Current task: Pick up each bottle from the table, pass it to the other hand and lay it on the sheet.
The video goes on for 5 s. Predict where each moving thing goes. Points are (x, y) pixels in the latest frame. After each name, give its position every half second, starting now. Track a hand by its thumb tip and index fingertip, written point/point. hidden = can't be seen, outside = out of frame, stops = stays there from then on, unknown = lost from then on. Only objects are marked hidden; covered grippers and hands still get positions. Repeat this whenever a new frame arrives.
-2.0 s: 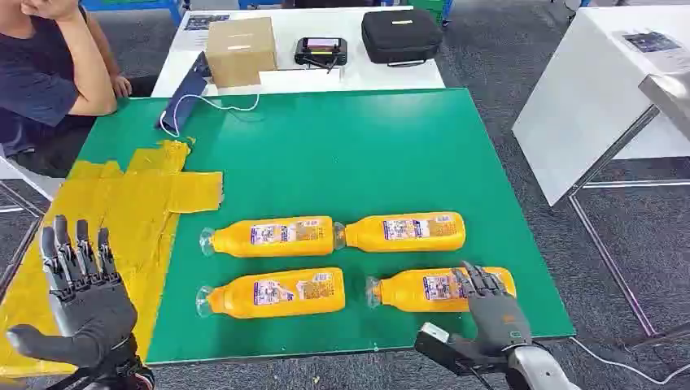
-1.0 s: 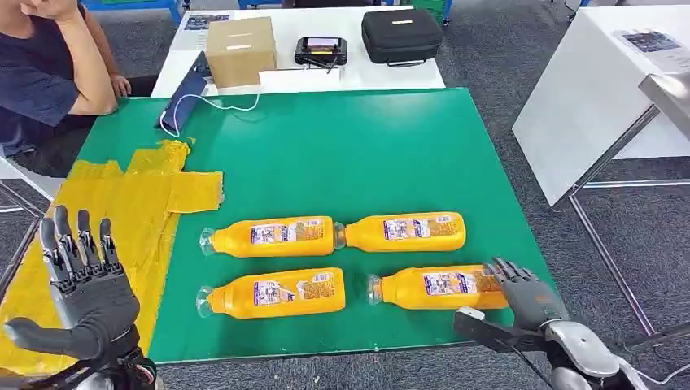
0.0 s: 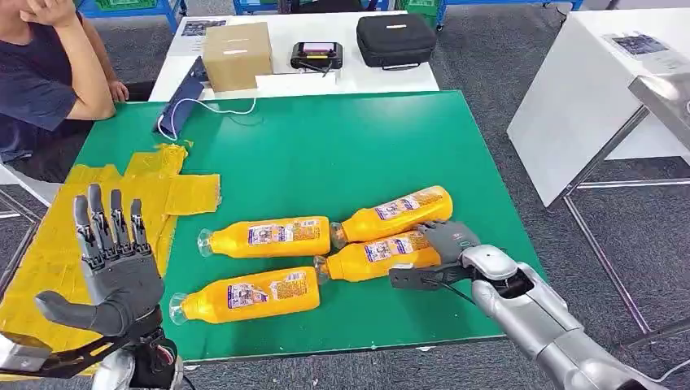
orange juice bottle: (383, 256) (374, 254) (395, 244) (474, 232) (415, 185) (336, 194) (249, 232) (210, 255) (198, 273) (190, 291) (153, 294)
orange juice bottle: (248, 296) (233, 299) (212, 301) stops
left robot hand: (39, 298)/(80, 197) (34, 306)/(75, 204) (3, 349)/(38, 236) (0, 358)/(16, 247) (114, 316)/(162, 236) (163, 318)/(168, 234) (183, 316)/(170, 244) (188, 318)/(169, 252) (210, 320)/(183, 245) (236, 321)/(201, 234) (209, 315)/(157, 239)
right robot hand: (426, 274)/(419, 227) (419, 280)/(416, 233) (424, 303)/(454, 251) (477, 304)/(536, 263) (429, 266)/(487, 213) (381, 269)/(424, 205) (308, 285)/(328, 221) (275, 301)/(287, 235) (263, 315)/(270, 248) (254, 327)/(255, 261) (254, 319)/(262, 248)

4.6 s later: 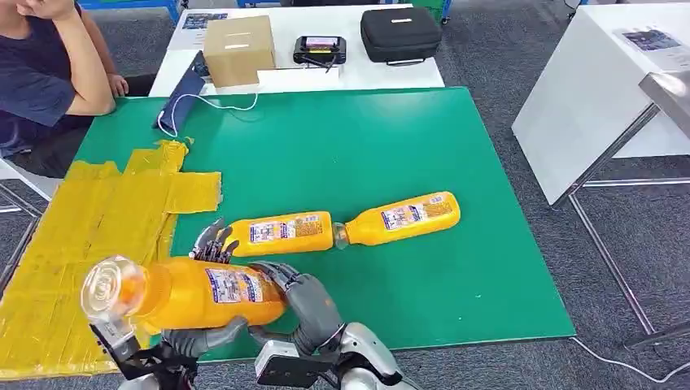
orange juice bottle: (189, 294) (144, 294) (99, 293) (82, 268) (137, 235) (143, 257) (125, 264) (124, 271) (129, 278) (87, 257) (37, 216)
left robot hand: (241, 321)/(205, 232) (201, 313)/(145, 240) (160, 306)/(85, 249) (131, 282)/(52, 233) (149, 263)/(126, 207) (152, 281)/(158, 231) (136, 284)/(142, 239) (127, 291)/(141, 242) (122, 296)/(141, 239) (96, 300)/(115, 224) (57, 310)/(77, 211)
right robot hand: (252, 330)/(252, 264) (255, 317)/(264, 244) (257, 304)/(275, 223) (275, 295)/(304, 209) (314, 301)/(348, 215) (320, 302)/(354, 216) (320, 300)/(353, 214) (316, 307)/(343, 220) (311, 315)/(333, 228) (315, 321)/(334, 235) (319, 324)/(335, 238)
human hand on the left: (19, 9)/(23, 0) (19, 9)/(23, 0) (19, 9)/(23, 0) (19, 9)/(23, 0) (18, 8)/(22, 0) (17, 8)/(20, 0) outside (0, 84)/(1, 86) (52, 187)/(35, 208) (61, 223)/(35, 252) (37, 198)/(20, 233)

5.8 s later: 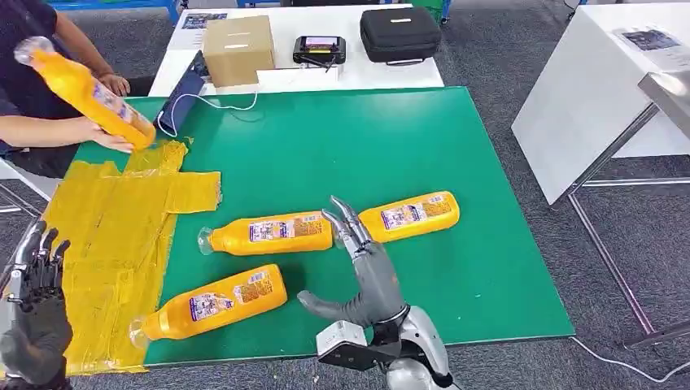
orange juice bottle: (92, 99) (123, 113) (141, 121) stops
left robot hand: (11, 340)/(40, 223) (16, 334)/(48, 219) (47, 314)/(78, 206) (53, 303)/(71, 196) (0, 310)/(9, 198) (20, 309)/(59, 207) (52, 301)/(94, 198) (45, 303)/(90, 198) (35, 305)/(80, 200) (35, 307)/(79, 202) (32, 310)/(76, 206)
right robot hand: (300, 295)/(325, 212) (301, 283)/(325, 201) (323, 284)/(348, 205) (316, 268)/(349, 184) (251, 220)/(288, 122) (306, 260)/(319, 170) (335, 284)/(365, 199) (324, 275)/(359, 191) (306, 262)/(337, 177) stops
human hand on the left: (114, 119)/(133, 149) (130, 127)/(143, 159) (113, 101)/(123, 128) (71, 56)/(84, 73) outside outside outside outside outside outside outside

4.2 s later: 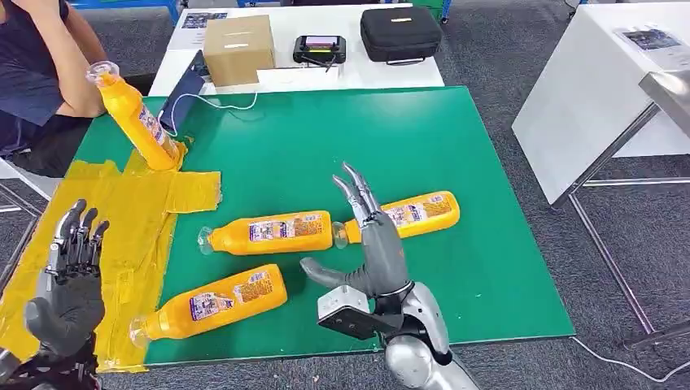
left robot hand: (37, 305)/(81, 200) (34, 308)/(78, 204) (31, 311)/(75, 207) (28, 314)/(72, 210) (21, 318)/(64, 215) (14, 324)/(55, 221) (14, 324)/(55, 221) (50, 310)/(85, 214) (67, 301)/(105, 207) (69, 299)/(107, 207) (72, 292)/(112, 201)
right robot hand: (303, 262)/(333, 177) (303, 265)/(334, 179) (304, 268)/(335, 181) (304, 271)/(336, 183) (313, 275)/(335, 185) (331, 276)/(334, 187) (310, 280)/(333, 191) (327, 295)/(358, 212) (352, 303)/(385, 224) (359, 306)/(393, 227) (384, 294)/(414, 218)

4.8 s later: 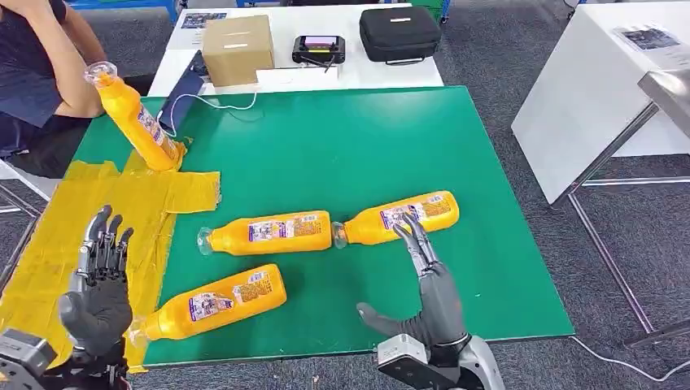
orange juice bottle: (400, 219) (402, 219) (403, 219) (404, 219) (404, 219) (404, 219) (403, 223) (407, 240) (399, 234) (381, 135) (367, 120)
orange juice bottle: (268, 234) (270, 233) (271, 233) (272, 233) (272, 233) (272, 233) (272, 233) (273, 234) (270, 235) (240, 236) (230, 236)
left robot hand: (68, 298)/(107, 207) (78, 282)/(119, 192) (88, 265)/(131, 177) (100, 248)/(145, 162) (115, 228)/(164, 147) (130, 209)/(182, 131) (134, 202)/(188, 127) (143, 190)/(196, 119) (129, 201)/(180, 133) (90, 234)/(138, 157) (150, 229)/(157, 150)
right robot hand: (359, 307)/(395, 226) (421, 275)/(444, 205) (483, 243)/(492, 183) (505, 226)/(506, 172) (469, 232)/(465, 177) (432, 237)/(425, 182) (430, 249)/(416, 196) (438, 256)/(423, 214) (430, 256)/(422, 214) (394, 187)/(415, 139) (377, 178)/(403, 124)
human hand on the left: outside outside outside outside outside outside outside (0, 6)/(4, 0) (0, 8)/(3, 0) outside (2, 60)/(17, 60)

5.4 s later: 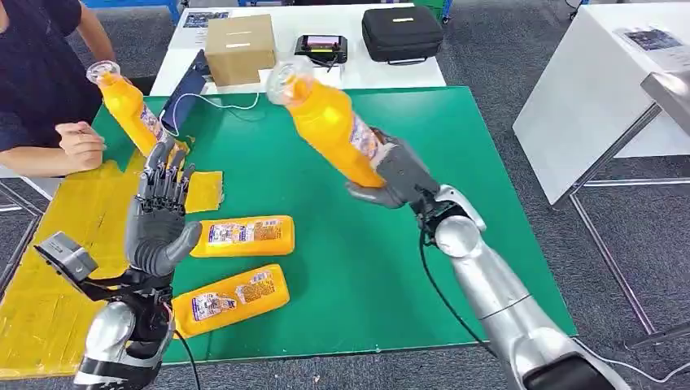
orange juice bottle: (332, 127) (224, 179) (201, 213) (193, 228) (195, 230) (191, 213) (171, 200) (146, 212) (140, 223) (137, 232) (144, 241)
left robot hand: (197, 226)/(167, 140) (210, 227)/(164, 151) (209, 240)/(174, 150) (210, 247)/(178, 155) (213, 250)/(171, 179) (217, 234)/(175, 178) (210, 221)/(190, 170) (191, 232)/(195, 184) (180, 240)/(181, 190) (172, 245)/(176, 197) (170, 222)/(188, 175)
right robot hand: (348, 186)/(374, 130) (266, 229)/(277, 169) (252, 256)/(252, 201) (246, 267)/(240, 215) (246, 268)/(241, 217) (256, 271)/(243, 213) (265, 274)/(243, 210) (262, 277)/(236, 216) (255, 284)/(229, 225) (250, 290)/(223, 234) (248, 284)/(227, 235)
human hand on the left: (58, 128)/(86, 127) (103, 119)/(121, 123) (111, 108)/(126, 114) (130, 76)/(146, 79) (145, 59)/(167, 60) (150, 60)/(175, 62) (151, 60)/(176, 64) (151, 60)/(176, 64) (151, 60)/(176, 64) (149, 58)/(174, 61) (109, 57)/(134, 62)

